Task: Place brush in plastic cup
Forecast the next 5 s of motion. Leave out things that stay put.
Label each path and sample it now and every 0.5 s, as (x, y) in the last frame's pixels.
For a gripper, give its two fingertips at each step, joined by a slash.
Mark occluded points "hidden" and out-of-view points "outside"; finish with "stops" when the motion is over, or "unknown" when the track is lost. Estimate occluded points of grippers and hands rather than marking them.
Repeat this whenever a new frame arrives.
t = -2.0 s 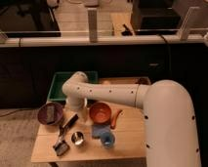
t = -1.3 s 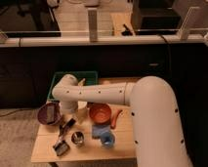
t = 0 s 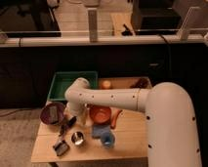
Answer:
robot's right gripper: (81, 124)/(63, 113) (81, 123)/(63, 111) (82, 123)/(65, 110) (82, 123)/(66, 111) (81, 125)/(64, 114) (77, 124)/(64, 117) (71, 121)/(69, 121) stops

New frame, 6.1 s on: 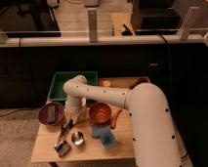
black-handled brush: (66, 138) (66, 138) (67, 137) (71, 132) (75, 126) (79, 120) (83, 115) (85, 116) (87, 117) (89, 118) (91, 119)
robot's right gripper: (71, 121)/(70, 121) (71, 121)/(70, 121) (72, 121)/(71, 120) (73, 114)/(72, 113) (74, 110)/(73, 109) (76, 104)/(75, 103) (80, 101)/(79, 100) (84, 103)/(83, 102) (87, 103)/(86, 102) (90, 104)/(89, 103) (95, 105)/(94, 104)

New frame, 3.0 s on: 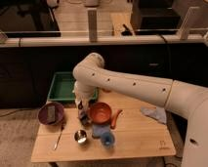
black-handled brush: (83, 115) (85, 116) (87, 117) (89, 118) (91, 119) (94, 118) (95, 120) (96, 118) (97, 113) (96, 110) (97, 108)
red bowl: (100, 113) (100, 113) (101, 113) (101, 113) (101, 113) (104, 113) (104, 112) (104, 111) (106, 111) stops
blue sponge: (101, 131) (101, 131) (101, 131) (102, 132) (102, 132) (104, 132) (107, 133) stops
robot's right gripper: (80, 101)/(79, 100) (84, 103)/(83, 102) (87, 103)/(86, 102) (90, 104)/(89, 103) (95, 105)/(94, 104) (99, 106)/(98, 105) (102, 107)/(101, 106) (101, 105)/(100, 104) (101, 103)/(100, 101) (94, 101)/(93, 99) (96, 99)/(94, 97)

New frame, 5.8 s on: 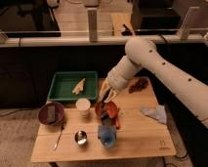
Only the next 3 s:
black-handled brush: (106, 110) (103, 114) (99, 116) (97, 119) (98, 125) (101, 130) (104, 132)
robot's right gripper: (103, 98)/(101, 97) (99, 101)/(98, 100) (94, 103)/(93, 101) (92, 106)/(91, 105) (93, 111)/(92, 110) (97, 116)/(96, 115) (102, 118)/(101, 117)

